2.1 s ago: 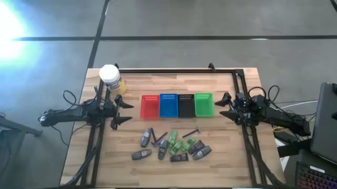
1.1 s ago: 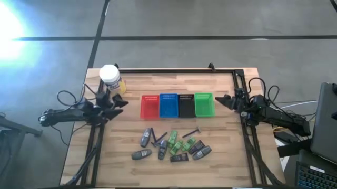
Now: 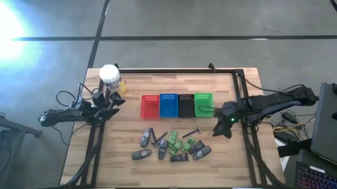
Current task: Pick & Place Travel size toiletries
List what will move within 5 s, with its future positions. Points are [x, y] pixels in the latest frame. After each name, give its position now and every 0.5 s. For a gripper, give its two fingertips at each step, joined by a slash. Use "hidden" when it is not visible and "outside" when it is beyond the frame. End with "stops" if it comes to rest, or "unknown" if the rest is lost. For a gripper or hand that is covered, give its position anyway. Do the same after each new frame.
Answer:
gray roll-on deodorant: [202, 153] hidden hidden hidden hidden hidden hidden hidden hidden [190, 103] hidden
robot's right gripper: [213, 137]/[213, 133] [217, 150]/[214, 141] [210, 156]/[205, 144] [208, 159]/[203, 148] [209, 156]/[206, 149] [207, 159]/[203, 148] [206, 158]/[203, 150] [207, 157]/[205, 150] [199, 133]/[205, 131] [187, 112]/[193, 113] [181, 111]/[187, 111]

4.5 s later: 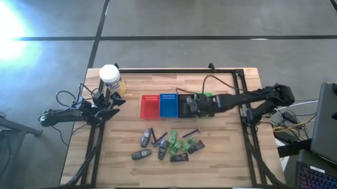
gray roll-on deodorant: [190, 103] hidden hidden hidden hidden [182, 108] stops
gray roll-on deodorant: [146, 138] [146, 138] [146, 138] [146, 138] [146, 138] [146, 138] [146, 138] hidden hidden [155, 130] [164, 125]
robot's left gripper: [127, 102]/[122, 110] [128, 102]/[122, 110] [128, 104]/[121, 108] [134, 106]/[132, 108] [129, 124]/[132, 126] [132, 134]/[139, 139] [141, 138]/[148, 143] [142, 138]/[149, 143] [142, 138]/[147, 142] [154, 126]/[156, 134] [162, 121]/[163, 129]
robot's right gripper: [187, 112]/[193, 113] [181, 111]/[187, 111] [177, 110]/[187, 109] [181, 130]/[186, 121] [190, 134]/[195, 126] [200, 133]/[206, 123] [204, 131]/[210, 120] [204, 130]/[210, 121] [198, 132]/[204, 124] [183, 131]/[188, 126] [173, 127]/[177, 122]

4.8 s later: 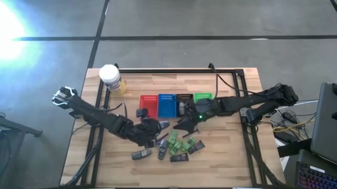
gray roll-on deodorant: [161, 127] [168, 123] [168, 126] [167, 125] [168, 125] [176, 116] hidden hidden [188, 106] stops
robot's left gripper: [159, 121]/[160, 130] [165, 120]/[166, 128] [166, 122]/[167, 130] [167, 120]/[168, 128] [167, 119]/[168, 127] [160, 116]/[162, 128] [142, 131]/[144, 142] [138, 141]/[137, 153] [138, 150]/[140, 163] [138, 152]/[140, 164] [143, 148]/[144, 156]
robot's right gripper: [174, 128]/[178, 123] [169, 126]/[173, 121] [167, 126]/[171, 123] [167, 125]/[171, 123] [168, 124]/[170, 123] [174, 121]/[177, 119] [186, 103]/[190, 101] [184, 104]/[192, 100] [187, 108]/[197, 102] [187, 116]/[196, 109] [178, 127]/[185, 122]

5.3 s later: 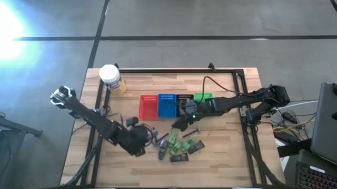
gray roll-on deodorant: [149, 137] [157, 124] [158, 123] [160, 123] [161, 123] [161, 123] [162, 123] [174, 112] [182, 103] stops
robot's left gripper: [148, 133]/[150, 140] [157, 120]/[158, 128] [157, 120]/[158, 128] [159, 119]/[161, 127] [161, 119]/[163, 127] [162, 119]/[163, 127] [162, 119]/[163, 127] [152, 119]/[155, 133] [144, 123]/[146, 136] [145, 130]/[145, 143] [146, 133]/[146, 146]
robot's right gripper: [172, 126]/[178, 121] [165, 122]/[170, 119] [165, 121]/[170, 118] [162, 123]/[167, 120] [158, 123]/[163, 121] [160, 124]/[165, 122] [161, 122]/[164, 121] [174, 113]/[177, 111] [183, 103]/[187, 100] [182, 108]/[189, 102] [183, 123]/[192, 116]

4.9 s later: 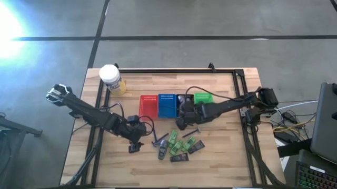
gray roll-on deodorant: [163, 150] [163, 150] [163, 150] hidden hidden hidden [161, 140] [162, 140] [164, 142] stops
dark blue razor: [155, 134] [155, 134] [155, 134] [155, 134] [155, 134] [149, 133] [144, 132] [138, 131] [134, 131] stops
dark blue razor: [161, 138] [161, 138] [161, 138] [161, 138] [161, 138] [155, 135] [150, 133] [144, 133] [141, 133] stops
robot's left gripper: [144, 132]/[144, 145] [153, 139]/[159, 148] [157, 150]/[165, 159] [158, 151]/[165, 158] [158, 148]/[161, 153] [161, 140]/[163, 146] [160, 141]/[161, 144] [160, 138]/[158, 148] [167, 132]/[161, 140] [164, 137]/[159, 145] [165, 138]/[162, 144]
robot's right gripper: [180, 119]/[190, 111] [198, 131]/[206, 122] [198, 132]/[207, 123] [198, 132]/[206, 122] [194, 137]/[201, 127] [179, 139]/[182, 130] [182, 136]/[188, 129] [185, 138]/[191, 131] [185, 138]/[191, 131] [185, 137]/[192, 131] [185, 139]/[192, 134]

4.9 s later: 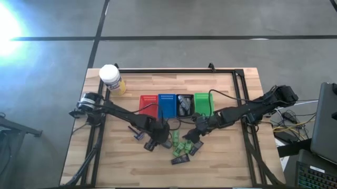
gray roll-on deodorant: [164, 142] [170, 136] [175, 129] [177, 126] [177, 126] [186, 114] [189, 110] [189, 108] stops
robot's left gripper: [163, 138]/[160, 144] [165, 133]/[164, 140] [174, 126]/[174, 133] [176, 123]/[176, 130] [175, 123]/[175, 130] [163, 123]/[165, 137] [150, 122]/[153, 135] [142, 129]/[142, 142] [141, 127]/[147, 135] [144, 129]/[149, 135] [145, 131]/[146, 133]
robot's right gripper: [185, 139]/[192, 133] [181, 135]/[187, 135] [178, 132]/[183, 131] [177, 130]/[181, 129] [177, 129]/[179, 129] [182, 119]/[185, 118] [193, 107]/[196, 106] [188, 113]/[191, 111] [188, 116]/[196, 113] stops

